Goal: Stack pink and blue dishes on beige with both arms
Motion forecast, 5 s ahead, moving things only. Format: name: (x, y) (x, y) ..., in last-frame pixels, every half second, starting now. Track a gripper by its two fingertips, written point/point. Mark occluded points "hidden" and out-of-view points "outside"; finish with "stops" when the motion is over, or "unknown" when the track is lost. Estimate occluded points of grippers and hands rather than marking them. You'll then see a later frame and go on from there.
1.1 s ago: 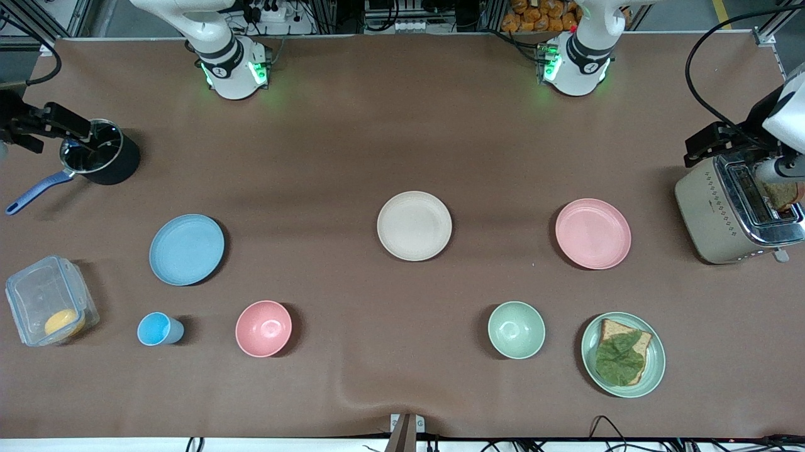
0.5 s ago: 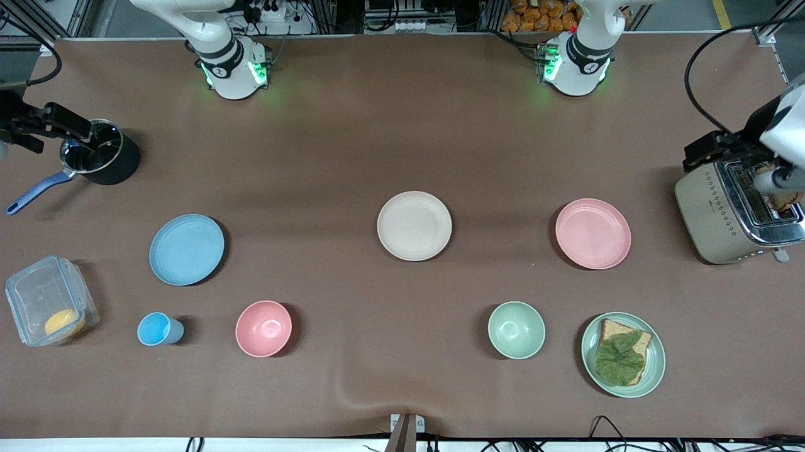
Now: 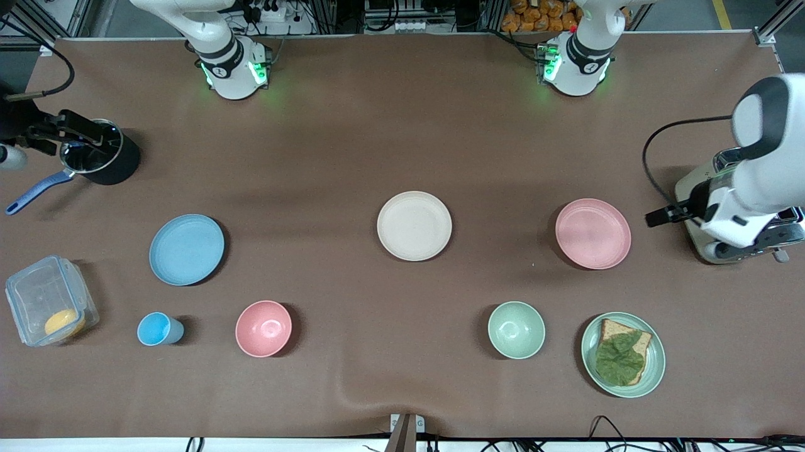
pink plate: (592, 234) (592, 234) (592, 234) (592, 234) (595, 247) (569, 248) (503, 230) (436, 212) (419, 213) (413, 217) (413, 222)
blue plate: (187, 250) (187, 250) (187, 250) (187, 250) (187, 250) (188, 248) (190, 242) (191, 237) (216, 229) (259, 235) (288, 242)
robot's left gripper: (650, 222)/(690, 210) (619, 232)/(651, 221) (615, 239)/(642, 227) (617, 238)/(637, 229) (631, 241)/(633, 240) (624, 245)/(626, 245) (533, 229)/(535, 228) (474, 207)/(476, 207) (453, 209)/(455, 209) (449, 209)/(451, 209) (447, 215)/(449, 215)
robot's right gripper: (58, 151)/(107, 149) (86, 178)/(130, 178) (110, 223)/(144, 228) (123, 240)/(154, 245) (142, 241)/(171, 245) (150, 243)/(169, 245) (158, 245)/(160, 245) (155, 231)/(156, 231) (177, 218)/(178, 218) (227, 218)/(228, 218) (261, 222)/(263, 223)

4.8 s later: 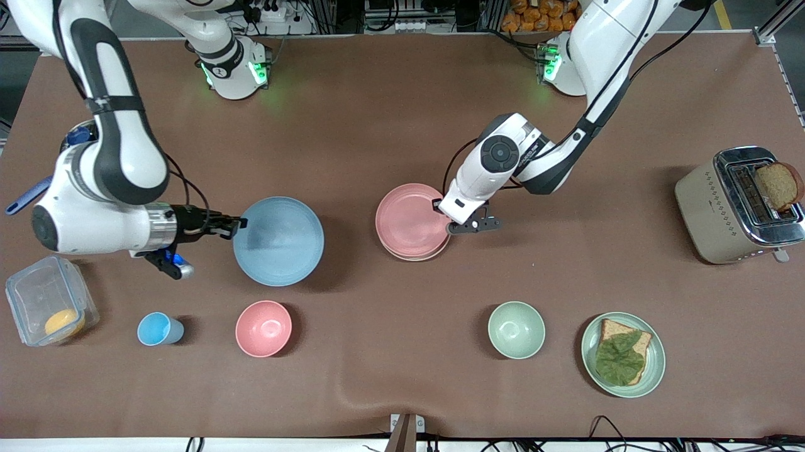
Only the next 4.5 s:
blue plate: (278, 241) (302, 244) (331, 243) (376, 224) (401, 222) (407, 225) (413, 221) stops
robot's left gripper: (448, 214)/(449, 213) (449, 217)/(452, 217) (482, 249)/(510, 242) (598, 228)/(639, 212) (657, 196)/(706, 185) (663, 186)/(713, 177) (663, 174)/(713, 167) stops
robot's right gripper: (244, 221)/(245, 222) (271, 222)/(273, 223) (297, 222)/(298, 223) (346, 202)/(347, 203) (378, 195)/(379, 196) (381, 200)/(382, 201) (386, 194)/(389, 196) (365, 191)/(386, 206) (261, 203)/(295, 214) (171, 197)/(207, 201)

